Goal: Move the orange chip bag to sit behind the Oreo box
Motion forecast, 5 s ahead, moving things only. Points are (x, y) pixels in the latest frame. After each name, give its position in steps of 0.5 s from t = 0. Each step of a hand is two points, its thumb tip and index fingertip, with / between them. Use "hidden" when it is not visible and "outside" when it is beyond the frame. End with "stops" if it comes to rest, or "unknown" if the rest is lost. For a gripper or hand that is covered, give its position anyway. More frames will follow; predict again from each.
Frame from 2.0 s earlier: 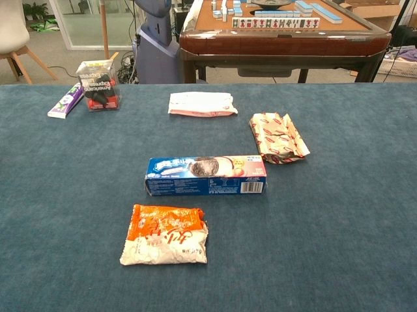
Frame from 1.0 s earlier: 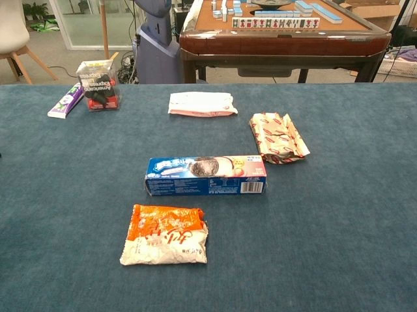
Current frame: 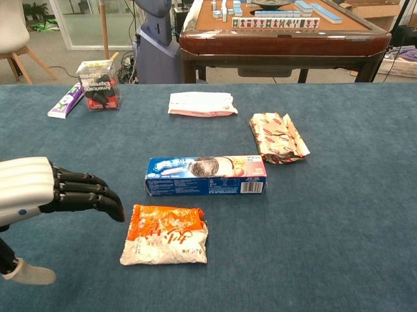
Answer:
orange and white chip bag: (166, 235) (166, 235) (166, 235) (166, 235) (166, 235) (163, 236) (149, 232) (123, 222) (103, 205) (88, 188) (87, 182)
white and black robot hand: (53, 278)/(122, 219) (66, 276)/(132, 229) (84, 282)/(148, 240) (84, 281)/(167, 228) (87, 279)/(171, 231) (76, 280)/(158, 236) (61, 277)/(138, 237) (29, 271)/(110, 229) (13, 252)/(92, 210) (5, 234)/(78, 193) (23, 214)/(86, 174)

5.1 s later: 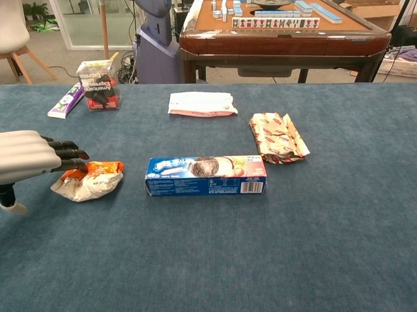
orange and white chip bag: (87, 181) (86, 179) (87, 180) (87, 180) (89, 178) (99, 174) (106, 172) (112, 170) (114, 170) stops
white and black robot hand: (25, 211)/(87, 171) (33, 196)/(88, 156) (47, 198)/(102, 150) (61, 198)/(111, 147) (66, 194)/(111, 143) (78, 187)/(117, 137) (85, 180)/(120, 132) (90, 172)/(122, 124) (86, 177)/(123, 124) (90, 187)/(132, 132) (97, 191)/(136, 138)

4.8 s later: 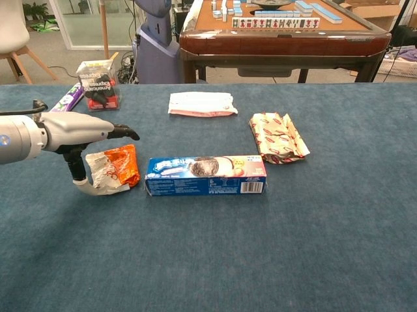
orange and white chip bag: (114, 170) (119, 167) (129, 163) (142, 160) (157, 159) (167, 161) (166, 161) (167, 161) (172, 157) (184, 151) (189, 148)
blue and pink Oreo box: (206, 175) (206, 175) (206, 175) (206, 175) (209, 177) (214, 178) stops
white and black robot hand: (96, 193)/(138, 139) (97, 187)/(132, 134) (101, 179)/(130, 126) (111, 168)/(136, 118) (126, 161)/(149, 114) (133, 159)/(158, 112) (128, 162)/(159, 113) (131, 169)/(166, 121) (142, 169)/(174, 122) (158, 168)/(187, 120) (171, 163)/(198, 118)

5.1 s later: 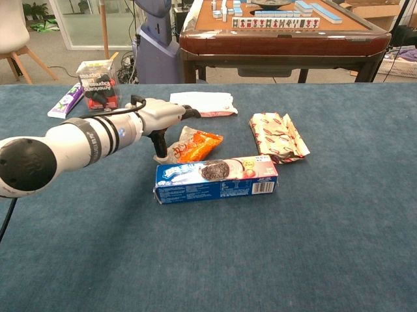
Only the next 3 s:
white and black robot hand: (173, 162)/(200, 117) (182, 161)/(209, 110) (186, 159)/(209, 106) (165, 149)/(190, 91) (78, 139)/(111, 70) outside outside

